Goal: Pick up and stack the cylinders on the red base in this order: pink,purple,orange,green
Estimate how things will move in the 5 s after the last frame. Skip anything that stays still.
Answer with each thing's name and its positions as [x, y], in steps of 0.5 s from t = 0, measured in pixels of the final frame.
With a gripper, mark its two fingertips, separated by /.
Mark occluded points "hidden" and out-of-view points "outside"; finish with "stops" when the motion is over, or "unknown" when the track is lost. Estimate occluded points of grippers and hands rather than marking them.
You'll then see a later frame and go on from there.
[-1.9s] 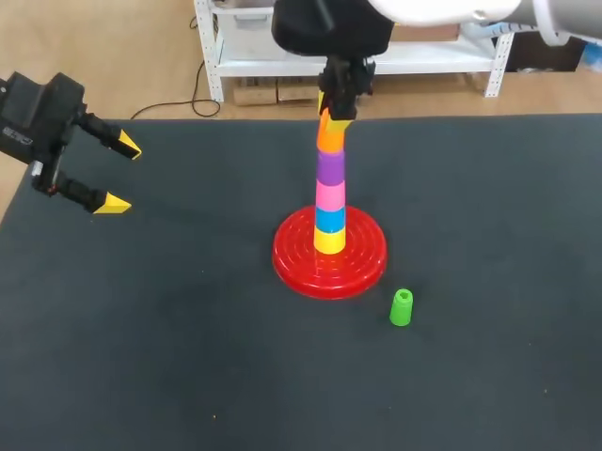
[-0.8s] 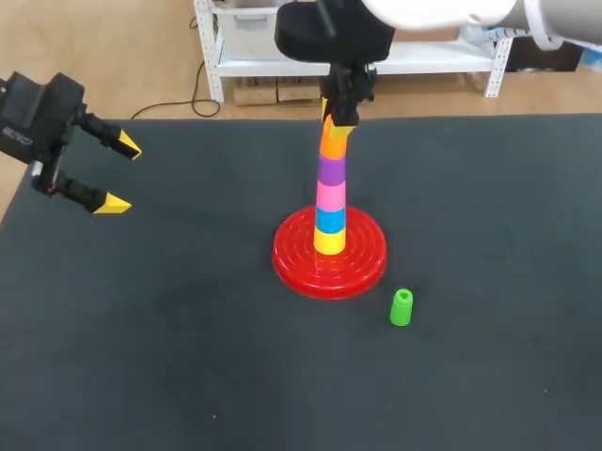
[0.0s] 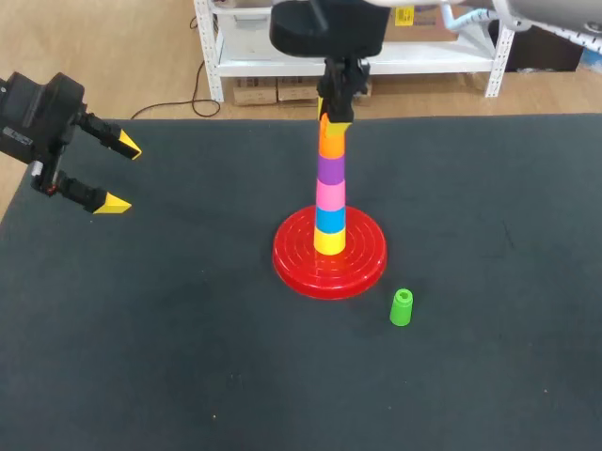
green cylinder: [402, 307] [402, 307] [402, 307] [402, 307] [402, 307] [402, 307] [402, 307] [402, 307] [402, 305] [395, 259] [408, 148]
robot's right gripper: [332, 133]/[327, 120] [333, 132]/[321, 97] [378, 138]/[361, 91] [400, 254]/[389, 206] [408, 297]/[400, 245] [409, 317]/[405, 264] [403, 325]/[399, 275] [402, 325]/[399, 276] [401, 306]/[400, 292] [395, 275]/[394, 261] [411, 146]/[408, 130]

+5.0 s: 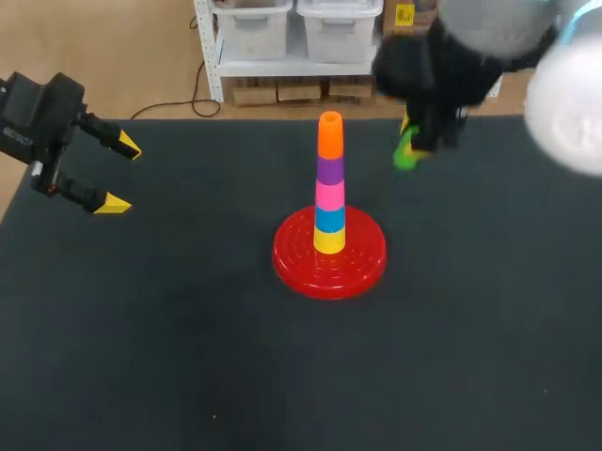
green cylinder: [408, 148] [381, 74] [362, 89] [347, 94] [338, 96] [330, 96] stops
robot's right gripper: [411, 146]/[408, 130] [386, 74]/[380, 57] [365, 91]/[357, 76] [346, 98]/[337, 84] [340, 97]/[332, 84] [332, 96]/[324, 84] [332, 97]/[325, 85] [333, 94]/[325, 83] [333, 101]/[325, 89] [332, 97]/[324, 85] [333, 102]/[325, 90]

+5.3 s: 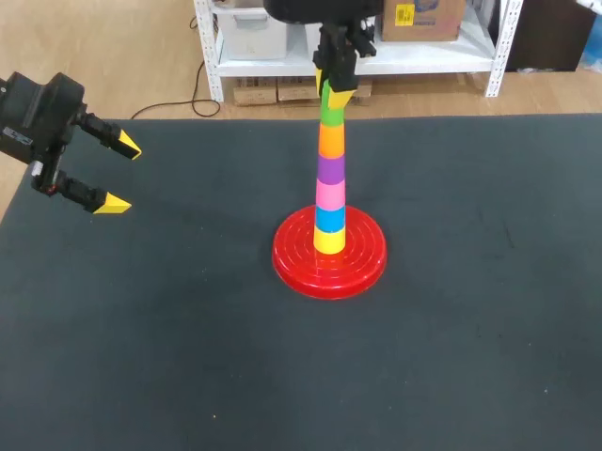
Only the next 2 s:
robot's right gripper: [334, 104]/[326, 93] [336, 108]/[328, 96] [333, 109]/[325, 98] [333, 117]/[316, 92] [346, 104]/[327, 63]

